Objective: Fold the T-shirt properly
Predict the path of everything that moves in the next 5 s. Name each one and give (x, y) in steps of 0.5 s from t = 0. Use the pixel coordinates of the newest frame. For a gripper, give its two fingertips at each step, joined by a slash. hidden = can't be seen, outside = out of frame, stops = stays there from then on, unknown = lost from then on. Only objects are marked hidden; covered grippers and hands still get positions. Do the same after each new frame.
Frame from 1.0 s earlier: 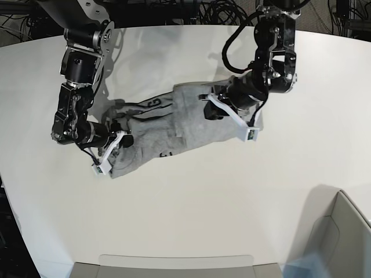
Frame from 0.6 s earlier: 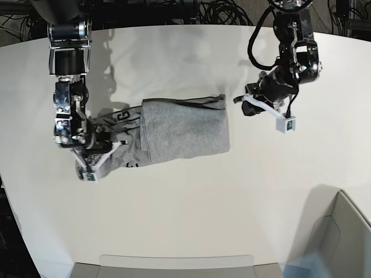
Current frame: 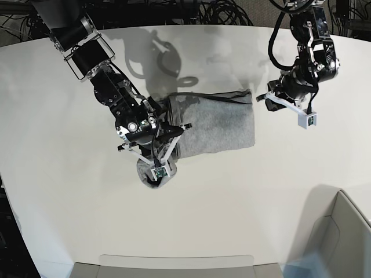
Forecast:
grey T-shirt with black lettering: (201, 129) (212, 127) (216, 129) (216, 129) (216, 128) (215, 126) (215, 128) (219, 132) (222, 135) (227, 139) (238, 144)
robot's left gripper: (265, 104)/(261, 105) (261, 104)/(257, 105) (258, 103)/(254, 104) (287, 94)/(284, 95) (289, 93)/(285, 94) (241, 116)/(241, 116) (236, 119)/(236, 119) (229, 162)/(228, 162) (215, 131)/(215, 131) (199, 89)/(199, 89) (263, 130)/(262, 130)
robot's right gripper: (163, 147)/(160, 148) (190, 141)/(187, 142) (207, 141)/(204, 142) (237, 132)/(224, 141) (256, 137)/(245, 145) (156, 160)/(156, 160) (164, 132)/(164, 133) (192, 93)/(191, 93) (144, 151)/(143, 151) (169, 142)/(168, 142) (184, 119)/(184, 119)

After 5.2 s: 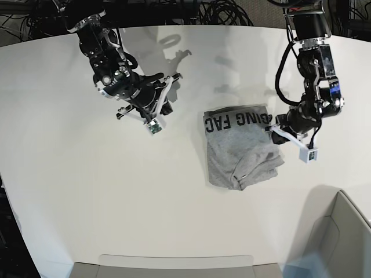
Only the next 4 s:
grey T-shirt with black lettering: (242, 147) (242, 147) (265, 153) (288, 148) (292, 147) stops
robot's left gripper: (266, 138)/(266, 138) (219, 140)/(218, 140) (243, 136)/(243, 136) (279, 134)/(278, 134) (283, 105)/(283, 105) (287, 37)/(287, 37) outside outside (242, 1)/(242, 1)
robot's right gripper: (164, 114)/(164, 114) (112, 108)/(112, 108) (107, 107)/(107, 107) (124, 110)/(124, 111) (127, 71)/(127, 71) (129, 20)/(129, 20) outside outside (91, 15)/(91, 15)

